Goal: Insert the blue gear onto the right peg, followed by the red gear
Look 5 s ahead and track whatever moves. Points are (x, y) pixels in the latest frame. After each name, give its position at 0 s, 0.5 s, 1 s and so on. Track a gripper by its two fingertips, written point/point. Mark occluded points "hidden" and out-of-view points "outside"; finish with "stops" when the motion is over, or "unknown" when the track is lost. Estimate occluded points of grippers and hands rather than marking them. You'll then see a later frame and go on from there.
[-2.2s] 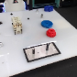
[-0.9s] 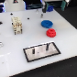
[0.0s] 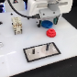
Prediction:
blue gear: (47, 24) (48, 24) (49, 23) (50, 21) (52, 20) (53, 22) (52, 30) (51, 38) (50, 43) (50, 43) (49, 42)
gripper: (35, 29)/(52, 27) (36, 29)/(52, 27) (39, 28)/(50, 27) (41, 24)/(53, 23) (41, 21)/(55, 20) (42, 23)/(57, 22) (42, 32)/(58, 30) (40, 44)/(57, 42) (36, 49)/(53, 46) (36, 47)/(53, 45) (35, 47)/(52, 45)

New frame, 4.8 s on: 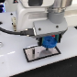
blue gear: (49, 42) (49, 42) (48, 43) (48, 43) (48, 43) (48, 44) (49, 45) (48, 47) (48, 49) stops
gripper: (35, 47)/(53, 45) (35, 47)/(52, 45) (34, 47)/(51, 45) (34, 48)/(51, 46) (34, 47)/(52, 45) (34, 49)/(51, 47) (35, 48)/(52, 46) (34, 52)/(51, 50) (34, 56)/(50, 54) (35, 55)/(52, 52) (31, 45)/(57, 42)

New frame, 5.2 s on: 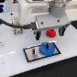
red gear: (51, 33) (51, 33) (51, 33) (51, 33) (51, 33) (51, 33) (54, 31) (57, 28) (59, 29) (56, 34) (52, 41)
gripper: (32, 40)/(57, 37) (35, 31)/(56, 29) (37, 32)/(57, 30) (38, 39)/(57, 37) (38, 39)/(57, 37) (41, 38)/(54, 37) (45, 36)/(54, 35) (49, 30)/(59, 29) (51, 31)/(61, 30) (46, 37)/(58, 36) (41, 45)/(53, 44)

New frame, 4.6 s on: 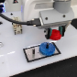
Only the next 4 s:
red gear: (55, 35) (51, 42) (51, 43) (51, 41) (49, 43) (48, 44) (48, 44) (48, 45) (48, 46)
gripper: (45, 38)/(57, 37) (40, 47)/(52, 45) (39, 48)/(51, 47) (39, 45)/(51, 44) (37, 47)/(49, 46) (36, 48)/(48, 47) (36, 50)/(48, 48) (36, 52)/(48, 51) (38, 47)/(50, 46)

